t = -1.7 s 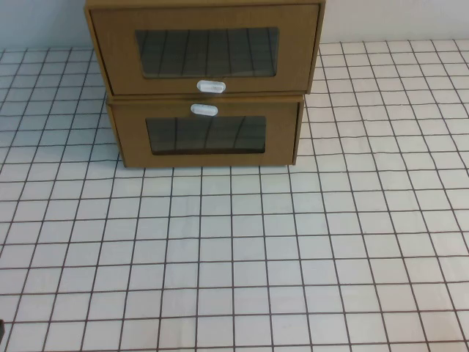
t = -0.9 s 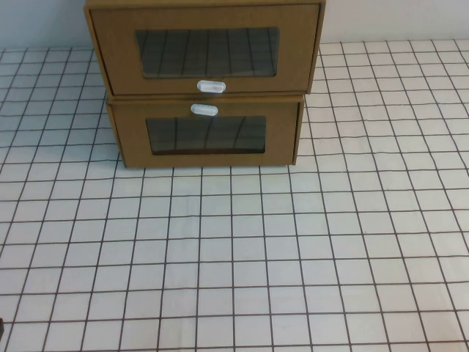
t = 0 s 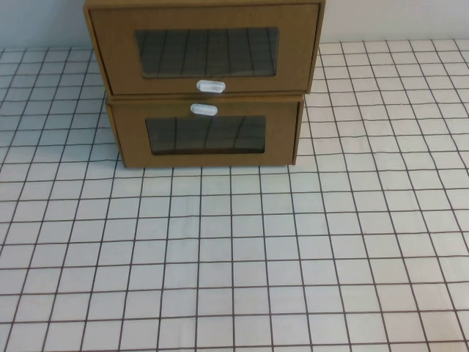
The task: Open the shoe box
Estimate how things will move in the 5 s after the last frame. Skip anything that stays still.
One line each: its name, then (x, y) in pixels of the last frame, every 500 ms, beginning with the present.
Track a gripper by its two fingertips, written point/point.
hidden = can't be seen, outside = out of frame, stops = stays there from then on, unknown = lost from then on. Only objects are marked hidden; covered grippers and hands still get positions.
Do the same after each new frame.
right gripper: outside outside outside outside outside outside outside (311, 110)/(284, 156) (257, 103)/(237, 158) (224, 90)/(210, 150) (219, 87)/(208, 144)

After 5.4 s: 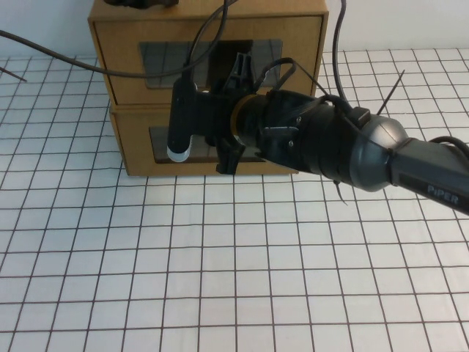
right gripper: (219, 86)/(210, 138) (215, 87)/(213, 132) (214, 87)/(211, 126) (212, 87)/(210, 120) (214, 95)/(212, 128) (218, 105)/(214, 139) (221, 87)/(214, 120) (219, 86)/(213, 112) (216, 86)/(211, 109) (213, 87)/(209, 105) (213, 87)/(211, 103)

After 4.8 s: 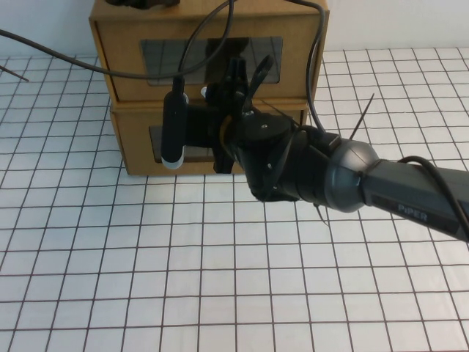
brown cardboard shoe box drawer with window: (211, 57) (211, 57) (211, 57) (212, 56) (213, 55) (215, 55) (215, 56) (214, 55) (213, 53) (213, 53) (219, 69)
left gripper: (174, 0)/(178, 2) (175, 1)/(179, 3) (176, 1)/(181, 4) (177, 1)/(182, 3) (178, 0)/(183, 1) (179, 0)/(184, 1) (180, 0)/(185, 1) (179, 0)/(184, 1) (178, 0)/(182, 1) (177, 0)/(182, 1) (184, 0)/(188, 2)
right gripper: (213, 87)/(210, 104) (213, 87)/(211, 102) (213, 88)/(212, 100) (221, 92)/(220, 103) (231, 97)/(229, 108) (229, 94)/(228, 106) (220, 87)/(218, 98) (217, 85)/(216, 96) (214, 84)/(213, 94) (211, 84)/(210, 92) (218, 106)/(218, 114)

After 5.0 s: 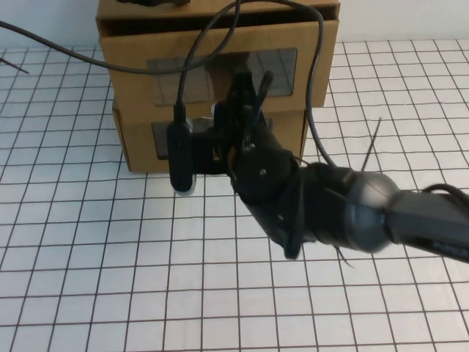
brown cardboard shoe box drawer with window: (219, 69) (233, 105) (231, 106) (228, 108) stops
left gripper: (184, 0)/(188, 2) (185, 0)/(189, 2) outside outside outside outside outside (1, 283)/(9, 287) (2, 285)/(15, 290) stops
right gripper: (218, 106)/(218, 114) (237, 182)/(236, 190) outside outside outside outside outside outside outside outside outside

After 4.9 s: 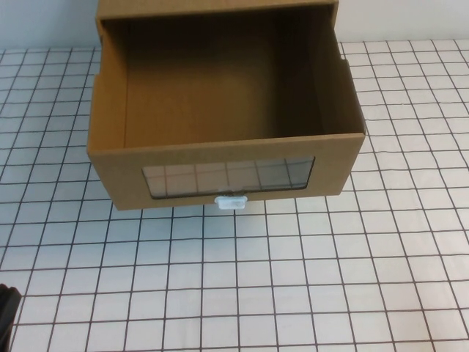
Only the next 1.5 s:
left gripper: (2, 285)/(15, 290) (1, 284)/(12, 288) (1, 283)/(9, 287) (0, 282)/(5, 285)

